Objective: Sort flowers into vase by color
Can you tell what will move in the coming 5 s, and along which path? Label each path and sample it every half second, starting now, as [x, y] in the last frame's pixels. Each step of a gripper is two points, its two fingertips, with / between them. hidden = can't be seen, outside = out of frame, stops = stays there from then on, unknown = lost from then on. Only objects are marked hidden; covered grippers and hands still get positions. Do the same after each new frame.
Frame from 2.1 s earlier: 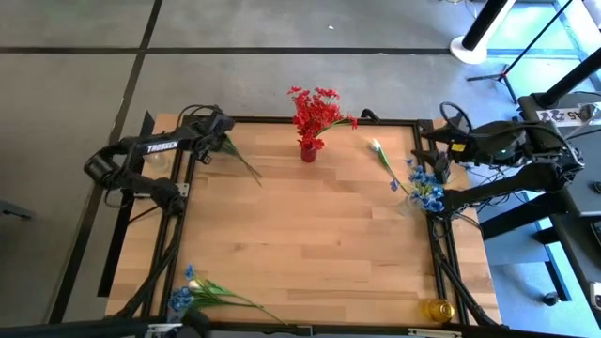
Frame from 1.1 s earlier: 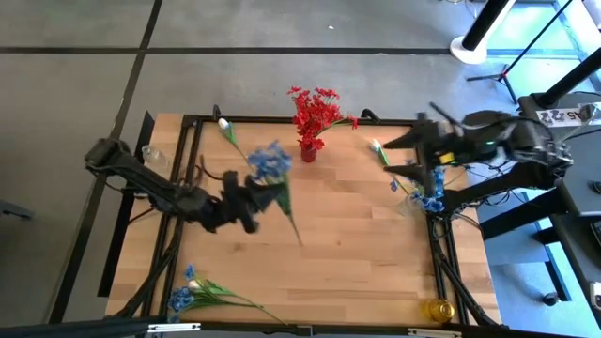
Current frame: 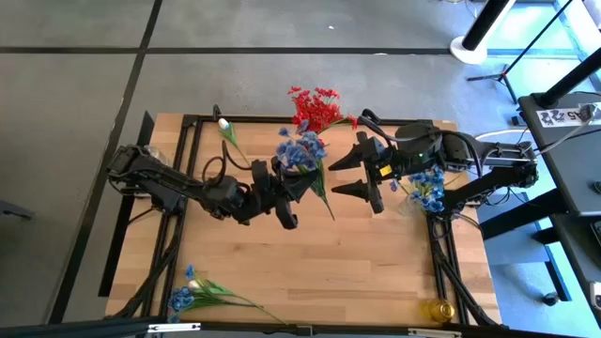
blue flower bunch: [306, 161] [310, 159] [314, 158] [317, 157] [409, 120] [448, 110] [451, 119] [436, 134] [433, 137] [417, 144] [416, 150]
robot's left gripper: [318, 171]/[318, 171] [317, 169]/[317, 169] [319, 172]/[319, 172] [308, 171]/[310, 180] [272, 169]/[273, 180] [273, 171]/[275, 181] [283, 174]/[285, 184] [290, 172]/[292, 182] [292, 180]/[292, 189] [291, 179]/[292, 189] [288, 169]/[292, 177]
robot's right gripper: [332, 190]/[330, 169] [325, 192]/[323, 172] [312, 194]/[311, 176] [320, 179]/[319, 177] [398, 137]/[398, 136] [442, 121]/[442, 121] [461, 118]/[461, 117] [424, 148]/[424, 148] [422, 152]/[422, 152] [407, 157]/[407, 156] [406, 162]/[412, 153]

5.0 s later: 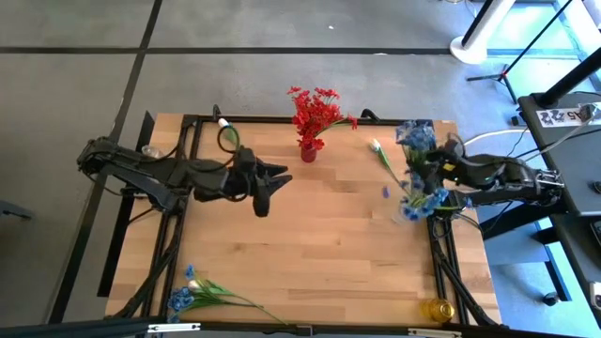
blue flower bunch: [416, 150] [414, 148] [426, 138] [427, 150] [430, 158] [441, 161] [435, 161] [429, 182] [428, 175] stops
robot's left gripper: [288, 169]/[292, 177] [290, 165]/[293, 174] [284, 160]/[287, 169] [283, 150]/[287, 158] [280, 141]/[285, 148] [279, 137]/[284, 144] [280, 140]/[284, 145] [281, 141]/[284, 145] [273, 136]/[276, 140] [274, 149]/[277, 153] [258, 149]/[261, 153]
robot's right gripper: [406, 162]/[412, 153] [405, 160]/[406, 158] [419, 146]/[419, 146] [419, 158]/[419, 158] [419, 167]/[419, 167] [434, 171]/[434, 170] [427, 173]/[427, 173] [424, 192]/[424, 190] [424, 200]/[422, 190] [422, 202]/[421, 190] [407, 194]/[408, 182]

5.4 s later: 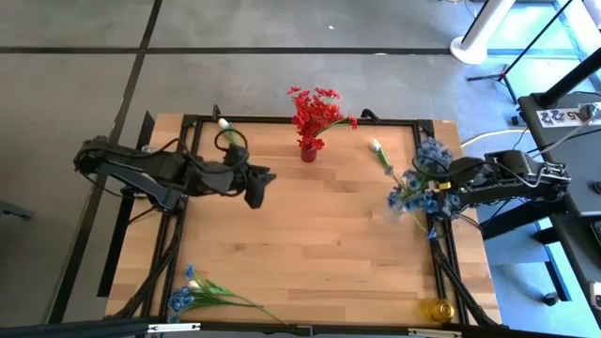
blue flower bunch: [427, 169] [425, 173] [422, 176] [418, 177] stops
blue flower bunch with splayed stems: [414, 199] [426, 201] [438, 203] [448, 221] [448, 224] [448, 224] [443, 227] [441, 228] [433, 224] [421, 216] [411, 207]
robot's left gripper: [270, 171]/[276, 176] [269, 190]/[273, 195] [249, 226]/[252, 231] [233, 248]/[236, 253] [235, 245]/[239, 249] [241, 239]/[245, 243] [247, 229]/[251, 232] [249, 224]/[253, 227] [246, 233]/[250, 237] [252, 230]/[256, 233] [256, 234]/[261, 238]
robot's right gripper: [415, 196]/[417, 181] [420, 197]/[420, 190] [437, 192]/[440, 183] [449, 175]/[451, 167] [433, 172]/[438, 164] [450, 192]/[447, 180] [442, 214]/[438, 204] [434, 213]/[431, 203] [421, 207]/[421, 198] [419, 207]/[419, 198] [415, 206]/[416, 198]

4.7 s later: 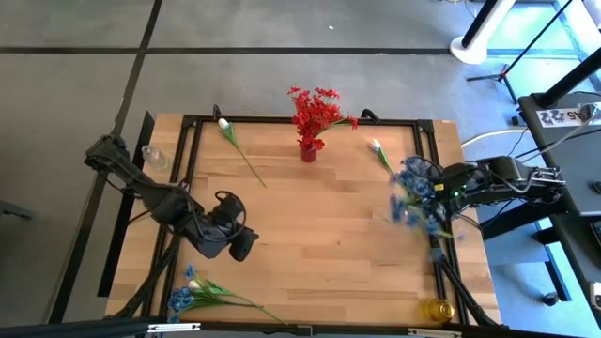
blue flower bunch with long leaves: [208, 297] [208, 297] [208, 297] [208, 297] [207, 297] [206, 297] [231, 278] [285, 221] [313, 174] [319, 162] [323, 148]
white tulip: [218, 291] [218, 291] [218, 291] [218, 291] [218, 291] [218, 291] hidden [220, 273] stops
robot's left gripper: [254, 232]/[258, 237] [257, 241]/[261, 246] [238, 301]/[245, 301] [212, 301]/[220, 302] [209, 298]/[210, 306] [206, 293]/[206, 295] [231, 299]/[231, 299] [298, 216]/[298, 216] [319, 170]/[319, 170] [324, 175]/[324, 175] [320, 190]/[320, 196]
robot's right gripper: [412, 205]/[415, 196] [426, 205]/[427, 197] [454, 170]/[455, 162] [459, 163]/[460, 154] [459, 162]/[460, 153] [459, 157]/[460, 148] [450, 143]/[451, 134] [390, 160]/[390, 152] [343, 180]/[346, 180] [324, 191]/[327, 193] [323, 191]/[324, 191]

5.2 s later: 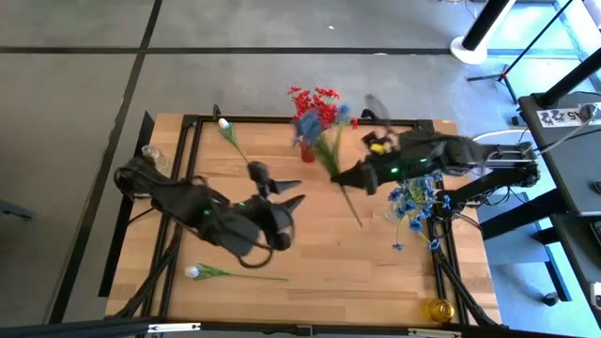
blue flower bunch with splayed stems: [413, 207] [413, 207] [413, 207] [413, 207] [413, 207] [413, 207] [413, 207] [413, 207] [412, 207] [412, 207] [398, 206]
blue flower bunch with long leaves: [324, 143] [364, 120] [370, 131] [358, 141] [362, 142] [367, 148] [394, 150] [448, 125] [470, 118] [448, 148] [430, 161]
robot's left gripper: [302, 183]/[305, 195] [330, 185]/[336, 199] [362, 185]/[365, 204] [365, 178]/[368, 190] [361, 185]/[361, 185] [353, 188]/[353, 188] [341, 188]/[344, 199] [317, 209]/[321, 219] [326, 203]/[330, 211] [325, 204]/[330, 210] [324, 197]/[330, 203]
robot's right gripper: [331, 180]/[331, 180] [354, 162]/[354, 160] [359, 174]/[358, 173] [350, 181]/[349, 178] [352, 182]/[351, 170] [351, 179]/[350, 166] [357, 168]/[357, 167] [422, 149]/[422, 149] [451, 125]/[451, 125] [432, 162]/[432, 162] [420, 174]/[420, 174]

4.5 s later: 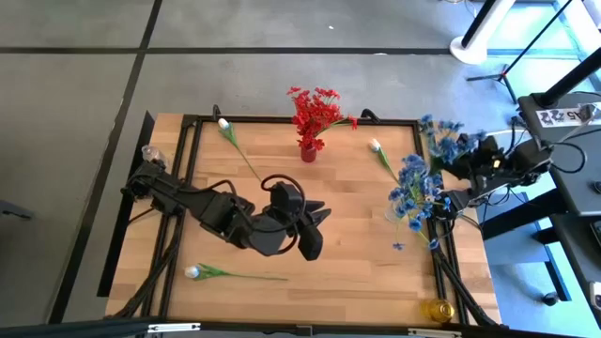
blue flower bunch: [414, 177] [408, 181] [402, 184] [398, 186] [393, 187] [389, 189] stops
blue flower bunch with splayed stems: [412, 207] [398, 206] [402, 212] [403, 213] [403, 213] [404, 214] [402, 213] [388, 215] stops
blue flower bunch with long leaves: [448, 148] [430, 161] [420, 174] [414, 179] [408, 184] [402, 190] [397, 186] stops
clear glass vase: [396, 212] [391, 212] [383, 214] [382, 216] [380, 217] [378, 219] stops
robot's left gripper: [325, 204]/[330, 210] [324, 197]/[330, 203] [324, 197]/[330, 203] [324, 197]/[330, 202] [324, 196]/[330, 202] [324, 197]/[330, 203] [323, 198]/[328, 203] [300, 199]/[307, 203] [278, 187]/[290, 190] [240, 154]/[252, 153] [223, 137]/[233, 133]
robot's right gripper: [432, 162]/[432, 162] [420, 174]/[420, 174] [413, 187]/[413, 187] [411, 183]/[411, 183] [406, 188]/[406, 188] [396, 199]/[396, 198] [392, 200]/[392, 195] [390, 206]/[389, 194] [412, 197]/[411, 179] [435, 178]/[433, 162] [426, 170]/[428, 156]

